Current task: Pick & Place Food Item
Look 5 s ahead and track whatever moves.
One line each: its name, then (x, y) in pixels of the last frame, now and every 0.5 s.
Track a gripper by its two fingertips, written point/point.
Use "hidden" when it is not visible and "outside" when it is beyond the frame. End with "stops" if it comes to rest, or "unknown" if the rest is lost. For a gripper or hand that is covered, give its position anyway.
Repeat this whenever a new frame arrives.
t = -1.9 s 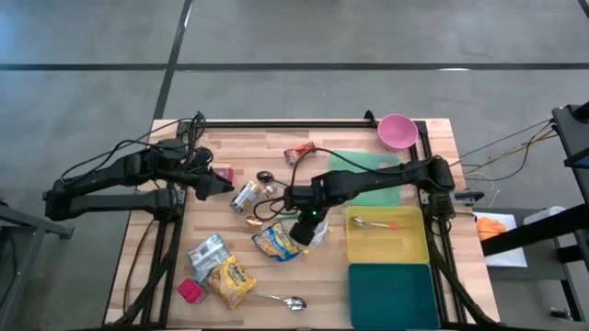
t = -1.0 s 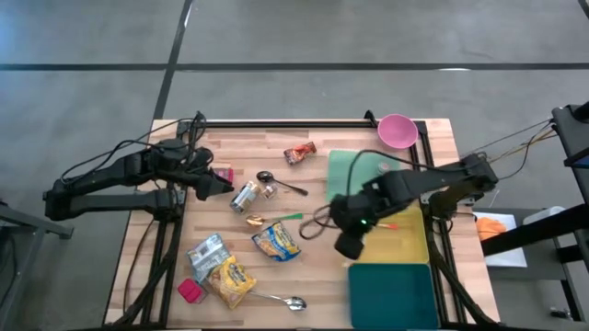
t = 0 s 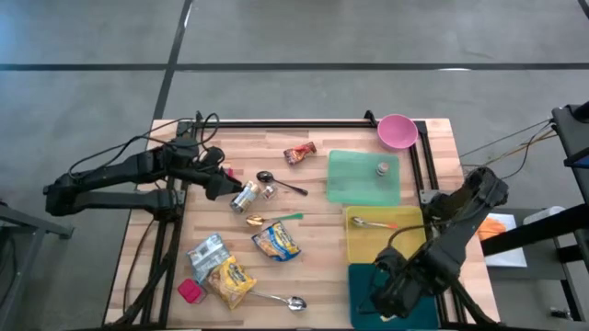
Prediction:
silver snack bag: (390, 302) (387, 292) (379, 285) (375, 287) stops
robot's left gripper: (242, 185)/(244, 191) (242, 184)/(244, 190) (242, 184)/(244, 190) (242, 184)/(244, 189) (241, 187)/(243, 192) (240, 197)/(240, 202) (245, 216)/(244, 226) (251, 224)/(253, 237) (260, 224)/(260, 236) (255, 239)/(252, 252) (249, 244)/(253, 252)
robot's right gripper: (396, 292)/(396, 292) (389, 291)/(389, 291) (365, 277)/(365, 277) (358, 276)/(358, 276) (354, 281)/(356, 278) (351, 283)/(358, 275) (351, 269)/(358, 259) (341, 258)/(348, 248) (340, 252)/(348, 243) stops

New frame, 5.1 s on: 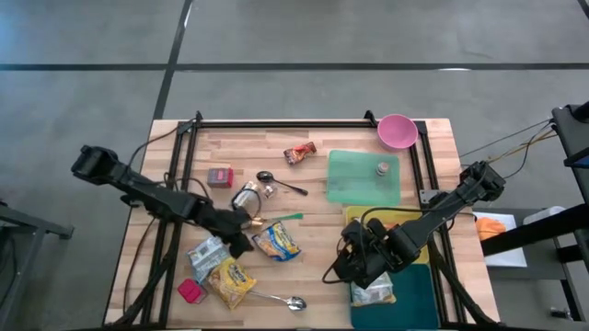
blue snack bag: (276, 242) (276, 242) (276, 242) (277, 242) (280, 242) (283, 240) (285, 232) (289, 223) (291, 221) (294, 223) (296, 223)
robot's left gripper: (249, 243)/(253, 249) (248, 232)/(253, 237) (251, 236)/(256, 241) (254, 239)/(257, 243) (255, 243)/(255, 243) (271, 243)/(271, 243) (281, 233)/(281, 233) (285, 224)/(285, 224) (288, 221)/(288, 221) (294, 226)/(294, 226) (294, 225)/(294, 225)
robot's right gripper: (339, 252)/(347, 243) (338, 253)/(345, 243) (337, 252)/(345, 243) (336, 253)/(343, 244) (336, 253)/(343, 244) (329, 260)/(334, 249) (312, 245)/(317, 233) (297, 230)/(303, 219) (291, 231)/(296, 220) stops

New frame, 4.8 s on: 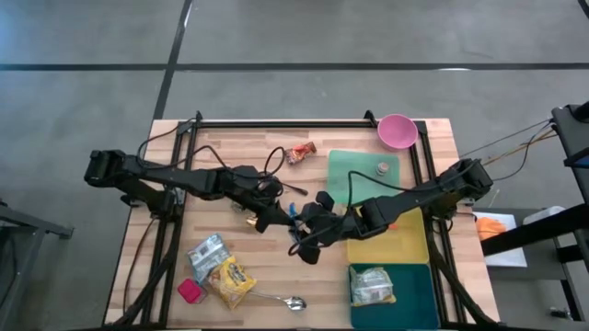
blue snack bag: (295, 223) (297, 223) (298, 225) (314, 237) (339, 255) (360, 270) hidden (393, 284) (394, 285) hidden hidden
robot's left gripper: (294, 224)/(294, 224) (294, 225)/(294, 225) (293, 225)/(293, 228) (290, 220)/(289, 225) (282, 217)/(282, 223) (278, 213)/(278, 220) (276, 210)/(276, 217) (275, 210)/(275, 218) (274, 211)/(274, 218) (274, 211)/(274, 219) (270, 213)/(270, 221)
robot's right gripper: (290, 231)/(295, 219) (292, 226)/(294, 222) (293, 226)/(293, 225) (300, 233)/(300, 233) (322, 246)/(322, 245) (361, 266)/(361, 266) (382, 275)/(382, 274) (378, 278)/(378, 278) (379, 282)/(380, 279) (375, 289)/(383, 275) (375, 294)/(384, 277)

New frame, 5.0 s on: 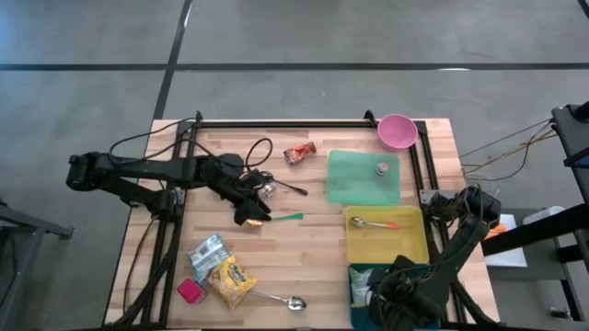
robot's right gripper: (375, 294)/(384, 277) (366, 285)/(376, 268) (359, 271)/(370, 255) (359, 254)/(370, 238) (346, 231)/(353, 216) (341, 219)/(345, 206) (353, 207)/(355, 193) (357, 208)/(359, 195) stops

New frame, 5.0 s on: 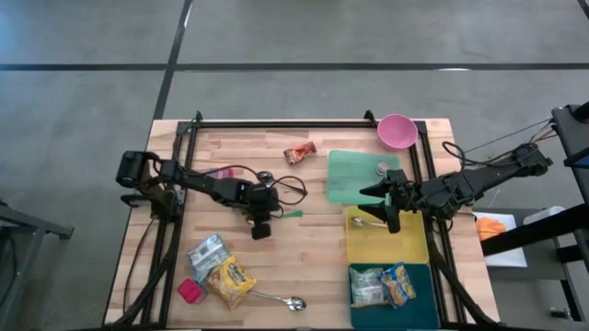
gold spoon with green handle: (274, 217) (287, 226) (297, 220) (302, 224) (306, 224) (306, 224) (306, 224) (309, 224) (311, 223) (335, 211) (367, 213)
robot's left gripper: (268, 222)/(268, 222) (283, 228)/(283, 229) (294, 224)/(294, 224) (299, 228)/(299, 228) (300, 229)/(300, 229) (301, 229)/(301, 229) (301, 229)/(301, 229) (302, 225)/(303, 226) (309, 218)/(309, 220) (308, 195)/(307, 197) (302, 183)/(301, 185)
robot's right gripper: (358, 207)/(359, 193) (355, 210)/(357, 193) (346, 213)/(349, 194) (340, 224)/(337, 204) (339, 230)/(332, 212) (334, 223)/(330, 212) (332, 219)/(331, 216) (332, 221)/(332, 220) (337, 222)/(337, 221) (359, 215)/(359, 215) (389, 224)/(389, 224)

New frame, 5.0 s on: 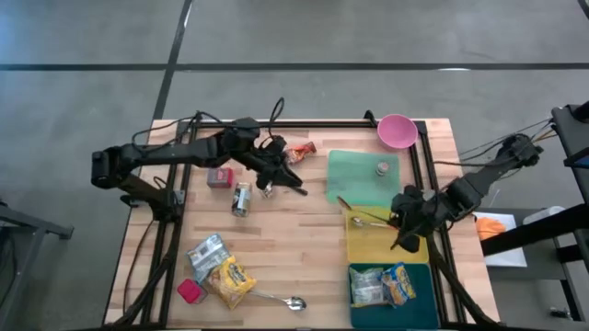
gold spoon with green handle: (367, 213) (369, 218) (371, 223) (372, 227) (374, 232) stops
robot's left gripper: (302, 183)/(301, 185) (296, 175)/(294, 177) (295, 175)/(294, 177) (296, 174)/(295, 177) (296, 174)/(295, 177) (296, 171)/(296, 173) (296, 169)/(297, 170) (300, 169)/(303, 169) (295, 157)/(299, 156) (287, 164)/(291, 162) (286, 167)/(291, 166)
robot's right gripper: (389, 224)/(389, 224) (405, 235)/(405, 235) (394, 240)/(395, 240) (392, 240)/(392, 240) (393, 244)/(395, 239) (392, 246)/(397, 238) (393, 247)/(398, 238) (392, 227)/(398, 216) (386, 222)/(392, 211) (382, 210)/(389, 198) (379, 206)/(386, 193)

